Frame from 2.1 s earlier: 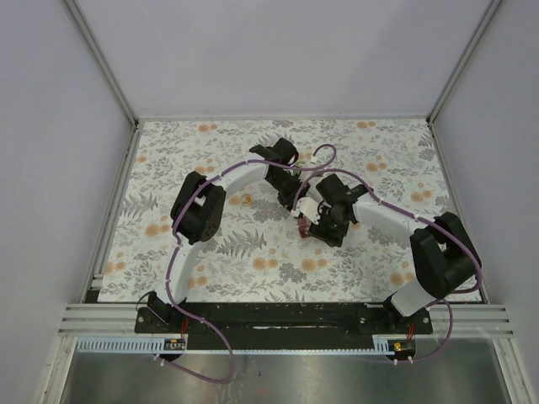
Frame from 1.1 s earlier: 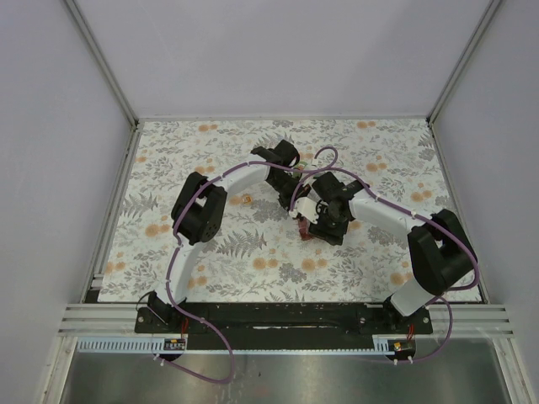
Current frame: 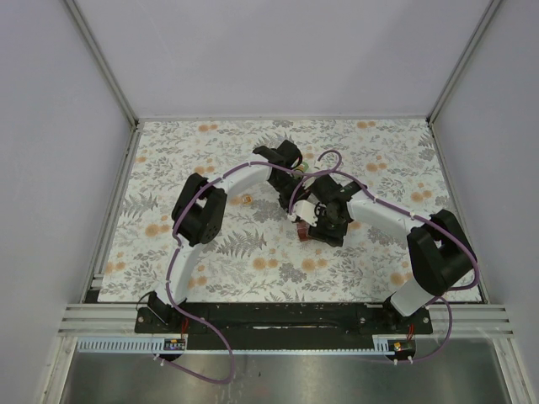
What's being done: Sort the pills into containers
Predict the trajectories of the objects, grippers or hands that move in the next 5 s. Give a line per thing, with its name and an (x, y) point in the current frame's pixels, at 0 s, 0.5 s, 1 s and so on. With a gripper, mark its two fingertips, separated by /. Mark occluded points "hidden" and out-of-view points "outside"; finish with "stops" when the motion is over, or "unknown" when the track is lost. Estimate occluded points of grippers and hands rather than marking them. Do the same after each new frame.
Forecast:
clear pill bottle: hidden hidden hidden hidden hidden hidden (305, 215) (303, 198) (301, 177) (299, 171) (297, 169)
robot's left gripper: (301, 220)/(302, 221) (302, 221)/(302, 222) (302, 222)/(302, 222) (302, 222)/(302, 223) (302, 222)/(302, 223) (301, 213)/(305, 223) (290, 181)/(299, 195) (285, 161)/(293, 176) (289, 151)/(293, 169) (303, 157)/(302, 175) (302, 162)/(303, 179)
robot's right gripper: (333, 245)/(336, 230) (333, 244)/(336, 228) (333, 244)/(335, 229) (334, 245)/(335, 229) (332, 244)/(334, 228) (330, 246)/(332, 231) (323, 240)/(327, 223) (306, 208)/(315, 194) (295, 191)/(303, 178) stops

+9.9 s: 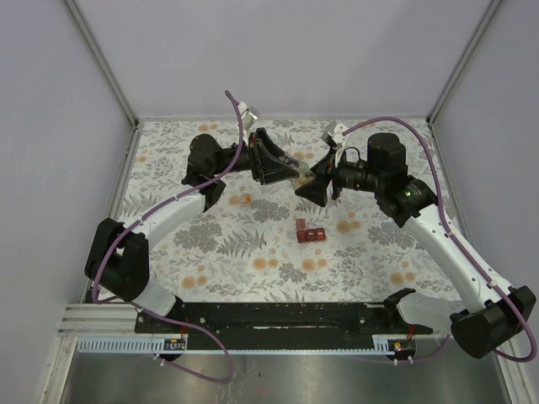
clear pill bottle: (298, 170) (298, 170) (298, 170) (298, 171) (309, 181) (317, 197) (323, 218) stops
robot's left gripper: (299, 163)/(299, 171) (299, 163)/(299, 171) (299, 164)/(300, 176) (295, 163)/(297, 178) (277, 166)/(283, 186) (282, 181)/(288, 197) (295, 207)/(299, 219) (300, 215)/(303, 224) (300, 220)/(301, 224) stops
robot's right gripper: (296, 191)/(305, 174) (297, 188)/(305, 175) (297, 189)/(305, 176) (298, 189)/(306, 175) (309, 191)/(318, 177) (321, 218)/(329, 203) (325, 232)/(331, 216) stops

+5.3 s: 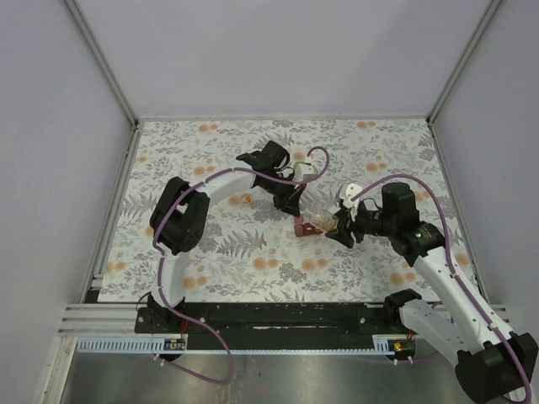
clear pill bottle: (322, 220) (318, 227) (318, 231) stops
robot's right gripper: (326, 234)/(332, 217) (327, 241)/(331, 225) (328, 245)/(331, 229) (329, 245)/(332, 230) (330, 245)/(333, 230) (330, 243)/(333, 229) (330, 246)/(332, 231) (329, 243)/(330, 228) stops

